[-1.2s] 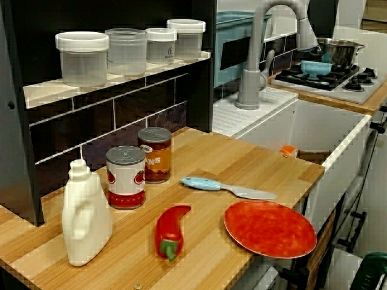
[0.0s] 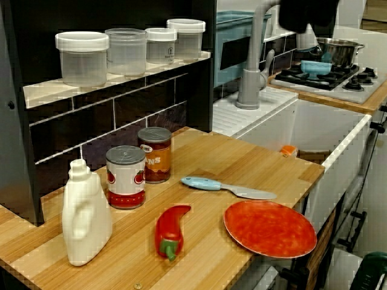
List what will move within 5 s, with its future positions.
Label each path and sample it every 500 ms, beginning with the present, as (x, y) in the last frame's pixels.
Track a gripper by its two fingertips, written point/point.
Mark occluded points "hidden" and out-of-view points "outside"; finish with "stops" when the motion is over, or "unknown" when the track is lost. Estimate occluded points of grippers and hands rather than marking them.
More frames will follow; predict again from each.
robot gripper: (294, 31)/(322, 25) (226, 25)/(270, 16) (175, 34)/(230, 23) (150, 63)/(208, 51) (126, 92)/(186, 80) (139, 105)/(196, 91) (148, 119)/(202, 99) (140, 117)/(190, 99) (120, 106)/(167, 95) (95, 109)/(140, 99) (66, 121)/(109, 108)

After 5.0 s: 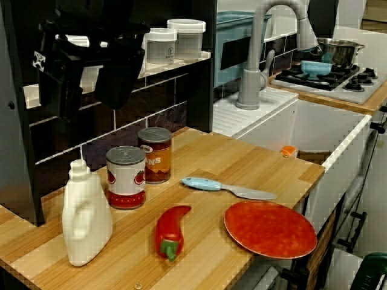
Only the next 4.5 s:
robot gripper: (66, 121)/(109, 108) (79, 156)/(119, 139) (75, 154)/(113, 138) (71, 153)/(108, 137) (68, 158)/(103, 142) (66, 165)/(100, 149) (63, 172)/(96, 155) (65, 172)/(91, 154) (68, 172)/(86, 153) (70, 172)/(81, 152)

